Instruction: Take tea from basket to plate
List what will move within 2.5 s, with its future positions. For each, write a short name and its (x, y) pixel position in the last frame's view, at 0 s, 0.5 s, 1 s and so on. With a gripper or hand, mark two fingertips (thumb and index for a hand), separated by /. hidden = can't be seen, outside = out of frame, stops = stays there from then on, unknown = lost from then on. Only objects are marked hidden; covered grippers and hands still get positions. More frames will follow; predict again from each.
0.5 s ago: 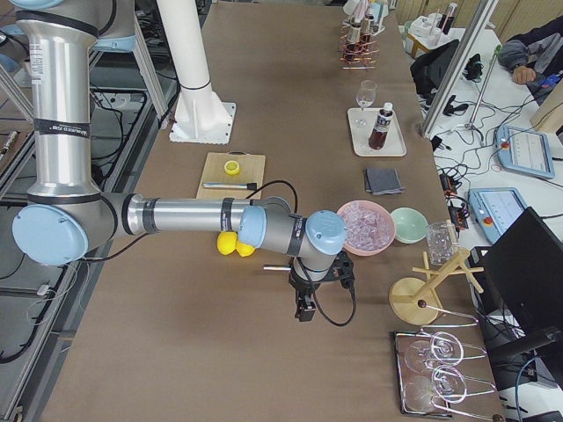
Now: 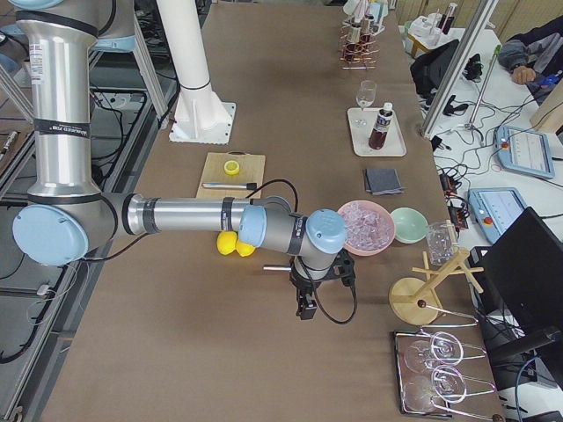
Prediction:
human hand: (534, 74)/(529, 82) (537, 71)/(532, 79) (540, 68)/(535, 76) (545, 64)/(541, 71) (554, 56)/(554, 63) (560, 52)/(561, 58)
robot's left gripper: outside outside outside/(316, 1) outside/(317, 3) stops

